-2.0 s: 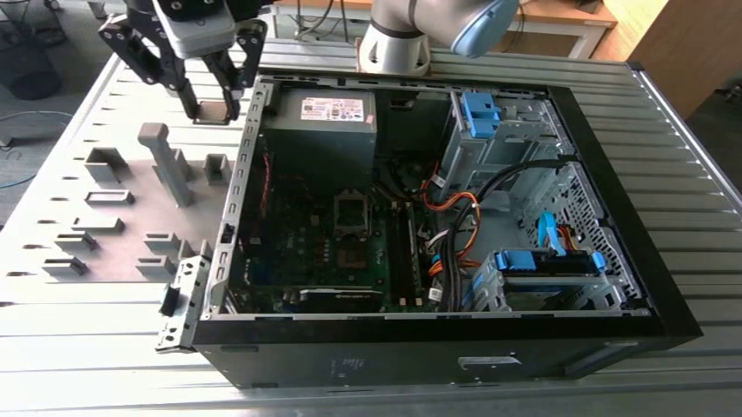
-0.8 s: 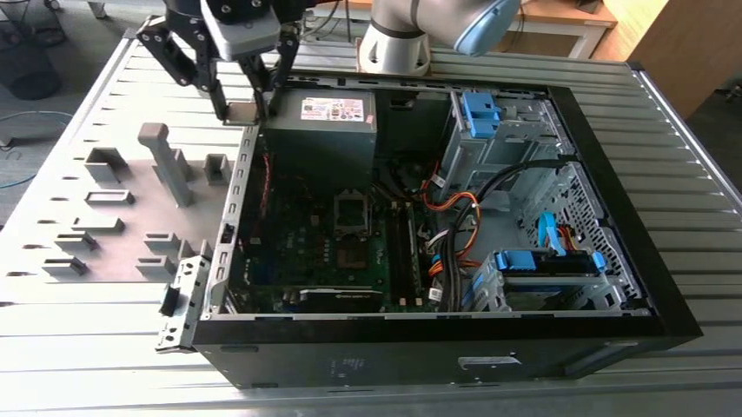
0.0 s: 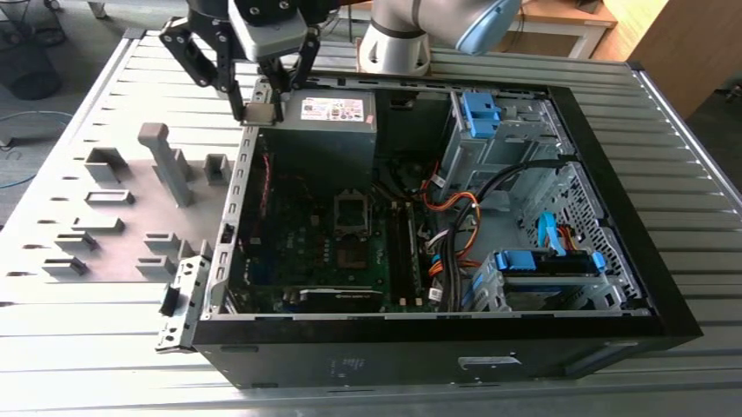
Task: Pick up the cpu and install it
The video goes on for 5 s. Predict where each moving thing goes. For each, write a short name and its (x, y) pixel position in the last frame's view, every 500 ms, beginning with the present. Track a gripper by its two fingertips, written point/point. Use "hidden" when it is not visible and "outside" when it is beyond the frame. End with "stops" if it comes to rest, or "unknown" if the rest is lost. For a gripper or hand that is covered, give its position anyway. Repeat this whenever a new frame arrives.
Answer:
square silver CPU chip: (260, 114) (270, 114) (280, 115) (289, 115) (299, 116) (308, 116) (317, 116) (325, 117) (334, 117) (343, 117) (353, 118)
gripper: (279, 121)/(244, 121) (290, 121)/(255, 121) (300, 121)/(265, 121) (310, 121)/(276, 121) (319, 121)/(285, 121) (327, 121)/(293, 121) (336, 121)/(301, 121) (344, 122)/(310, 122) (352, 122)/(318, 122) (361, 122)/(327, 122) (371, 122)/(337, 122)

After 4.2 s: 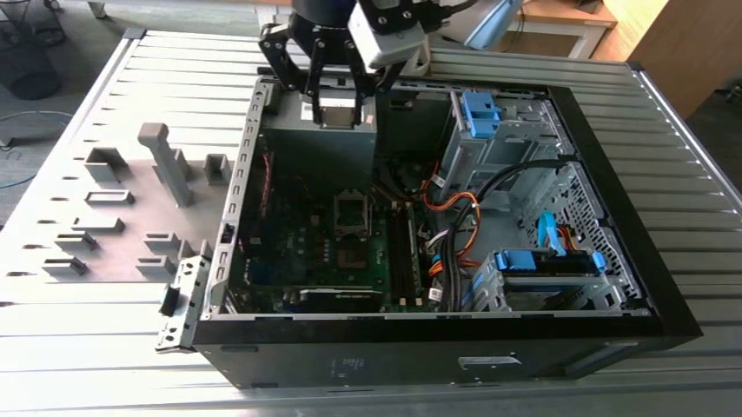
square silver CPU chip: (337, 117) (347, 118) (357, 118) (367, 119) (377, 119) (383, 120) (388, 120) (388, 120) (388, 120) (389, 124) (390, 129)
gripper: (355, 122)/(321, 122) (365, 122)/(331, 122) (375, 122)/(341, 122) (384, 123)/(351, 123) (394, 123)/(360, 123) (403, 124)/(369, 123) (406, 124)/(373, 124) (406, 124)/(373, 124) (406, 124)/(373, 124) (407, 126)/(373, 126) (408, 130)/(374, 130)

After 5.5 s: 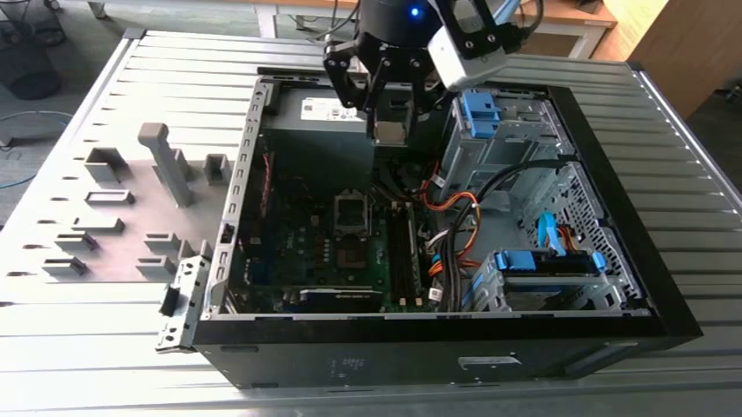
square silver CPU chip: (391, 133) (391, 140) (392, 147) (392, 154) (394, 163) (394, 169) (394, 171) (394, 173) (393, 176) (392, 178) (391, 184)
gripper: (408, 135)/(374, 135) (409, 142)/(375, 142) (411, 149)/(375, 150) (412, 157)/(376, 157) (413, 165)/(377, 165) (414, 172)/(377, 173) (415, 173)/(378, 174) (415, 174)/(378, 174) (414, 176)/(377, 177) (413, 181)/(377, 181) (412, 187)/(376, 187)

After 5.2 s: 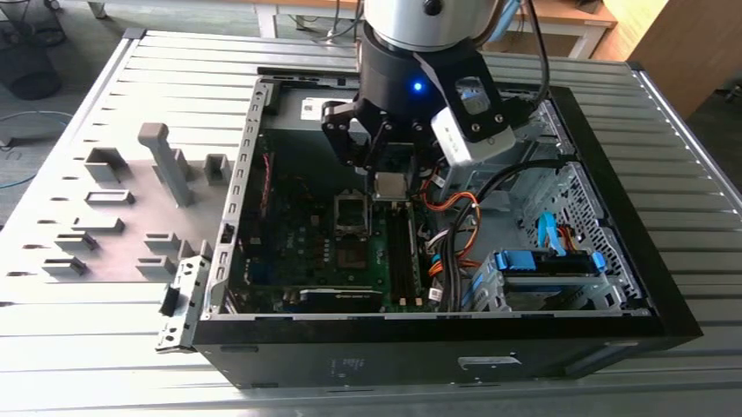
square silver CPU chip: (391, 185) (390, 185) (389, 185) (388, 185) (388, 186) (388, 189) (386, 193) (384, 195) (380, 198) stops
gripper: (411, 188)/(376, 188) (411, 189)/(376, 189) (410, 189)/(375, 189) (409, 188)/(375, 188) (409, 187)/(375, 187) (408, 191)/(374, 191) (407, 195)/(374, 196) (405, 197)/(372, 198) (401, 199)/(369, 200) stops

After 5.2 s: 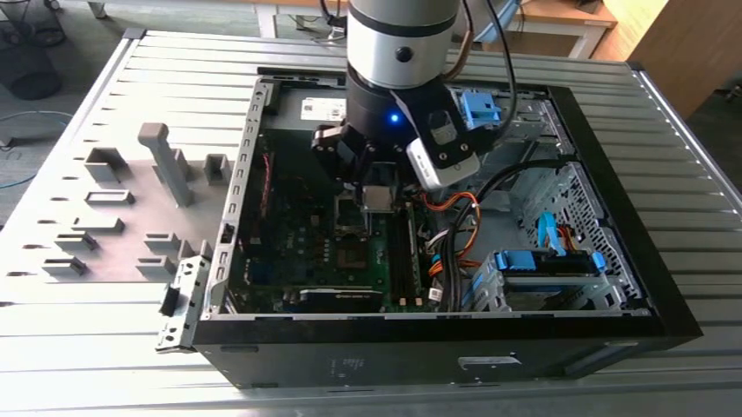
square silver CPU chip: (377, 199) (375, 203) (374, 207) (373, 211) (372, 215) (371, 218) (368, 221) (365, 224) stops
gripper: (397, 201)/(365, 201) (395, 205)/(364, 205) (394, 209)/(363, 209) (394, 213)/(362, 213) (393, 217)/(362, 217) (391, 221)/(361, 222) (389, 224)/(359, 225) (386, 226)/(355, 226) stops

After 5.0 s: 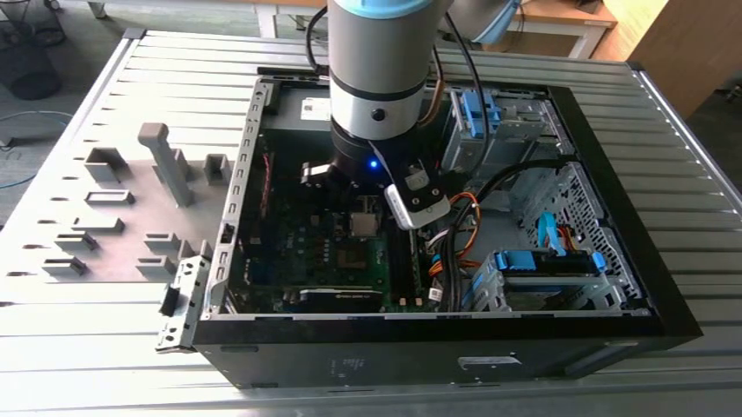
square silver CPU chip: (363, 225) (363, 225) (362, 226) (361, 227) (360, 229) (359, 232) (358, 234) (357, 237) (357, 241) (356, 244) (356, 247)
gripper: (384, 228)/(354, 228) (384, 228)/(354, 228) (383, 228)/(353, 229) (382, 230)/(352, 231) (381, 233)/(351, 233) (380, 237)/(351, 237) (378, 239)/(349, 240) (377, 241)/(348, 241) (377, 243)/(348, 244) (377, 247)/(348, 248) (377, 250)/(348, 250)

